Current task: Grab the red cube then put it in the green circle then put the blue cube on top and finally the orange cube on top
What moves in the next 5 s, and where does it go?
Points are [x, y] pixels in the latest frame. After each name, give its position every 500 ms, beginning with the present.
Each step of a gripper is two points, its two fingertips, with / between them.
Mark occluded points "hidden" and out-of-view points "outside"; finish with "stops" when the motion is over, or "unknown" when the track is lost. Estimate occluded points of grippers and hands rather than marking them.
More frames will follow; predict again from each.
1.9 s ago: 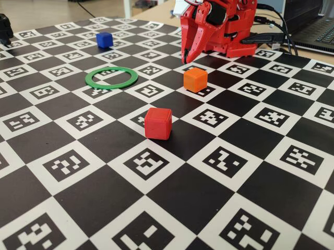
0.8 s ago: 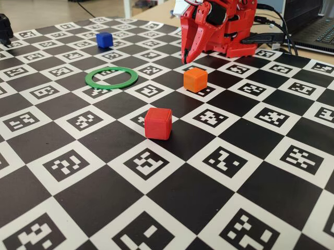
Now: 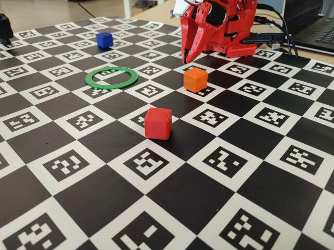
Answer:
red robot gripper: [188, 63]/[184, 64] [188, 63]/[184, 64] [188, 63]/[184, 64] [188, 56]/[184, 57] [187, 22]/[184, 24] outside [174, 6]/[188, 10] [171, 47]/[186, 39] [163, 96]/[180, 77] [157, 126]/[174, 100] [151, 143]/[168, 116]

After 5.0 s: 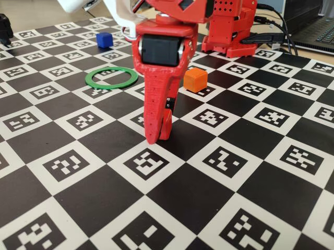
red cube: [158, 123] [158, 123] [161, 121] [166, 109] [165, 77] [131, 24] [117, 16] [119, 39] [110, 51] [111, 62] [112, 67]
red robot gripper: [151, 143]/[168, 116] [151, 142]/[166, 117] [157, 136]/[168, 118] [163, 124]/[173, 106] [161, 92]/[172, 75] [121, 34]/[139, 25] [105, 24]/[126, 18] [107, 46]/[127, 40] [99, 57]/[118, 53] [99, 69]/[118, 64] [101, 75]/[120, 69]

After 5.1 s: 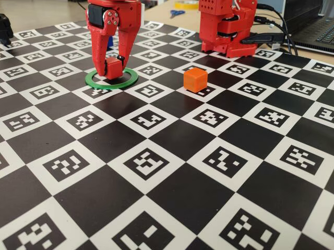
red robot gripper: [101, 76]/[121, 70] [102, 77]/[121, 71] [103, 78]/[122, 72] [91, 78]/[122, 72] [83, 69]/[123, 65] outside outside outside [75, 0]/[109, 3] [77, 18]/[112, 19] [83, 32]/[116, 32]

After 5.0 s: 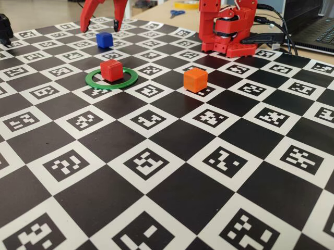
blue cube: [104, 40] [105, 40] [105, 40] [105, 40] [107, 40] [111, 39] [116, 28] [115, 7] [113, 2] [113, 5] [114, 18]
red robot gripper: [83, 32]/[116, 32] [87, 37]/[115, 36] [91, 42]/[114, 39] [95, 47]/[113, 43] [97, 47]/[114, 43] [103, 47]/[118, 43] [107, 36]/[123, 32] [104, 15]/[122, 11] [101, 10]/[122, 6] [100, 15]/[122, 10] [100, 28]/[122, 23]

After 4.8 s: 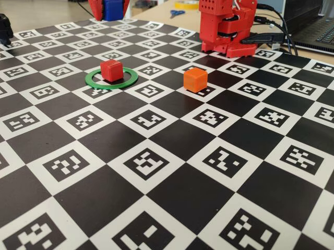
blue cube: [113, 10] [115, 30] [118, 38] [116, 44] [115, 50] [115, 53] [114, 54] [113, 54] stops
red robot gripper: [99, 20]/[122, 16] [102, 40]/[124, 34] [105, 48]/[126, 43] [103, 55]/[124, 49] [102, 60]/[123, 54] [103, 63]/[123, 57] [102, 64]/[122, 58] [101, 64]/[121, 58] [91, 65]/[122, 60] [83, 59]/[125, 55] [89, 46]/[133, 44]

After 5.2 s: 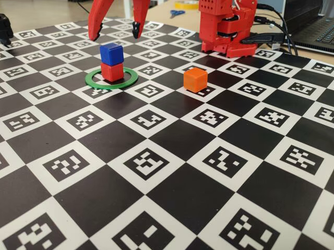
red robot gripper: [93, 40]/[137, 38] [115, 12]/[158, 14] [155, 4]/[191, 7] [164, 27]/[199, 26] [174, 49]/[207, 45] [183, 72]/[216, 65] [177, 84]/[209, 75] [176, 92]/[204, 81] [180, 93]/[202, 82] [185, 92]/[202, 82] [186, 92]/[202, 82]

